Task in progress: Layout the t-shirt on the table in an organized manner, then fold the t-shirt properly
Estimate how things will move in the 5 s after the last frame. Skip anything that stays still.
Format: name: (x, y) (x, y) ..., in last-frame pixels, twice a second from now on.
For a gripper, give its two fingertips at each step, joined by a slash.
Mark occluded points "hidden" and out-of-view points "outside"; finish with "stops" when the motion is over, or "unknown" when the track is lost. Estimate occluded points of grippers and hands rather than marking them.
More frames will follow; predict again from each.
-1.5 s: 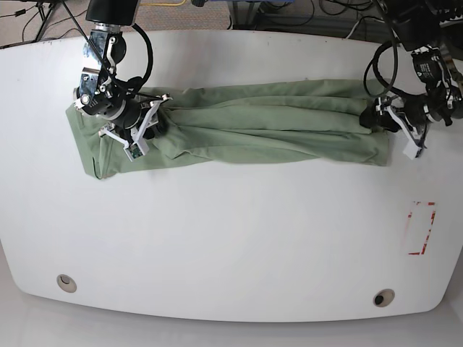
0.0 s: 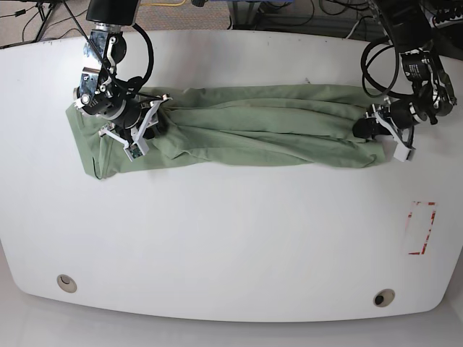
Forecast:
green collared t-shirt: (221, 128) (214, 129) (206, 129) (198, 129) (188, 129) (178, 129) (176, 129) (176, 129) (177, 129) (180, 129) (181, 129)
robot's left gripper: (362, 137)/(357, 137) (356, 141)/(354, 141) (339, 151)/(337, 150) (296, 143)/(294, 141) (253, 138)/(251, 135) (227, 140)/(224, 138) (214, 145)/(211, 141) (193, 144)/(184, 130) (248, 165)/(238, 152) (272, 154)/(262, 145) (215, 123)/(209, 109)

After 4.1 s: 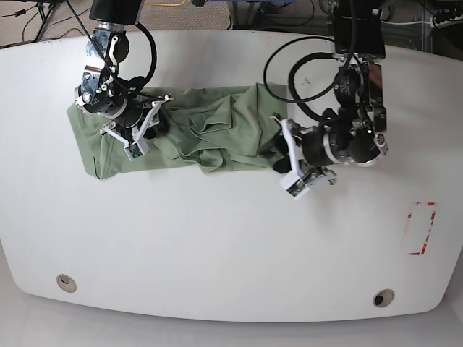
robot's left gripper: (271, 168)/(260, 156) (269, 150)/(259, 140) (210, 118)/(205, 103) (210, 123)/(207, 107) (256, 156)/(248, 142) (220, 132)/(215, 117) (179, 141)/(174, 126) (176, 154)/(172, 138) (265, 154)/(260, 147) (267, 141)/(264, 138) (269, 142)/(266, 139)
robot's right gripper: (165, 131)/(155, 135) (169, 131)/(160, 135) (170, 131)/(161, 135) (170, 131)/(161, 135) (170, 131)/(161, 135) (170, 131)/(161, 135) (170, 132)/(161, 136) (170, 132)/(160, 136) (170, 132)/(160, 136) (170, 132)/(160, 136) (159, 160)/(132, 172)

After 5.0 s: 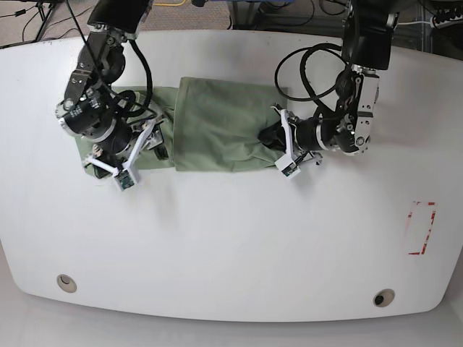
green collared t-shirt: (179, 128) (184, 129) (188, 131) (192, 132) (196, 132) (198, 132) (199, 132) (196, 134) (197, 141) (187, 140) (185, 140)
robot's left gripper: (269, 142)/(266, 139) (274, 143)/(272, 141) (282, 147)/(280, 144) (284, 149)/(282, 147) (284, 149)/(282, 147) (284, 149)/(282, 147) (284, 149)/(282, 147) (282, 147)/(280, 145) (266, 147)/(263, 145) (235, 140)/(233, 138) (232, 140)/(229, 137)
robot's right gripper: (159, 160)/(132, 172) (102, 165)/(70, 163) (71, 154)/(50, 141) (84, 151)/(66, 136) (128, 155)/(105, 147) (131, 146)/(108, 139) (121, 137)/(119, 137) (110, 154)/(109, 154) (139, 166)/(137, 167) (177, 163)/(175, 164) (197, 156)/(195, 157)

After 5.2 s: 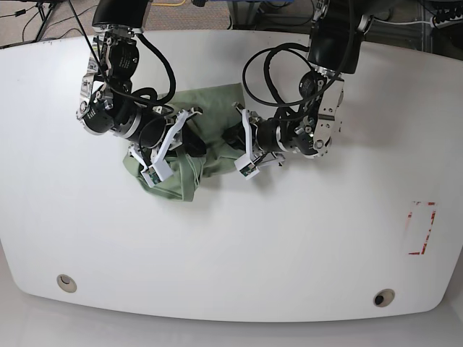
green collared t-shirt: (187, 140) (191, 138) (194, 136) (193, 134) (192, 131) (205, 134) (208, 134) (209, 134) (208, 135) (209, 135) (218, 134)
robot's left gripper: (232, 139)/(229, 137) (232, 140)/(229, 137) (232, 139)/(229, 137) (231, 140)/(229, 137) (231, 142)/(222, 134) (254, 153)/(242, 141) (274, 170)/(262, 158) (315, 206)/(302, 194) (316, 206)/(303, 194) (315, 201)/(302, 189) (315, 192)/(302, 181)
robot's right gripper: (202, 154)/(200, 155) (221, 141)/(219, 143) (226, 137)/(224, 138) (240, 127)/(217, 142) (241, 125)/(215, 145) (230, 126)/(204, 146) (234, 117)/(210, 141) (239, 106)/(220, 132) (218, 116)/(216, 119) (230, 112)/(229, 114) (268, 118)/(266, 120)

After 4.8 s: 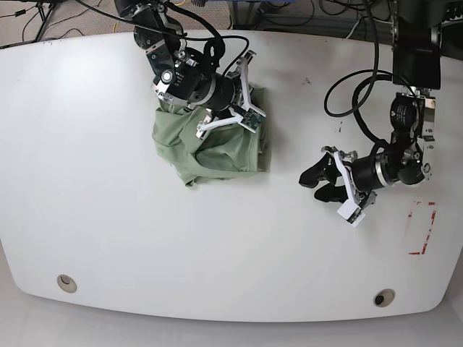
green collared t-shirt: (212, 134) (227, 135) (227, 133) (228, 132) (229, 132) stops
robot's left gripper: (316, 199)/(303, 187) (315, 189)/(302, 178) (315, 189)/(302, 177) (320, 183)/(307, 172) (319, 170)/(306, 159) (317, 157)/(304, 146) (289, 146)/(278, 133) (262, 138)/(253, 121) (252, 133)/(244, 114) (287, 141)/(278, 121) (248, 108)/(241, 89)
robot's right gripper: (255, 110)/(253, 112) (272, 115)/(271, 117) (286, 116)/(262, 145) (245, 159)/(220, 183) (243, 167)/(229, 179) (244, 178)/(242, 180) (262, 180)/(242, 196) (214, 175)/(189, 190) (203, 161)/(179, 175) (196, 168)/(191, 171) (195, 185)/(190, 188)

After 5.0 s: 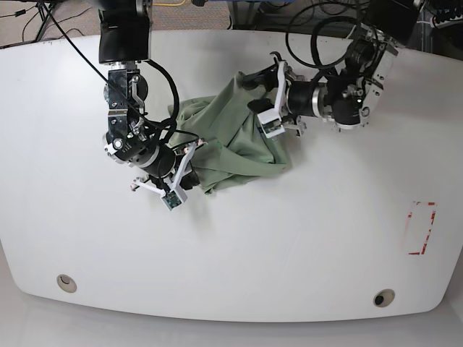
green collared t-shirt: (230, 135) (230, 135) (220, 145) (205, 140) (233, 158) (251, 169) (255, 170) (254, 169) (235, 162) (223, 154) (221, 150)
robot's left gripper: (248, 108)/(241, 89) (244, 110)/(236, 92) (259, 142)/(250, 127) (237, 163)/(230, 147) (275, 195)/(268, 177) (266, 193)/(258, 172) (273, 139)/(264, 120) (275, 123)/(266, 105) (272, 137)/(262, 121) (274, 149)/(263, 133) (310, 182)/(297, 165)
robot's right gripper: (195, 185)/(190, 188) (207, 182)/(203, 184) (189, 167)/(185, 169) (178, 138)/(174, 140) (176, 135)/(171, 137) (193, 152)/(188, 154) (208, 173)/(204, 176) (212, 172)/(207, 173) (200, 147)/(196, 149) (205, 123)/(201, 125) (187, 144)/(182, 146)

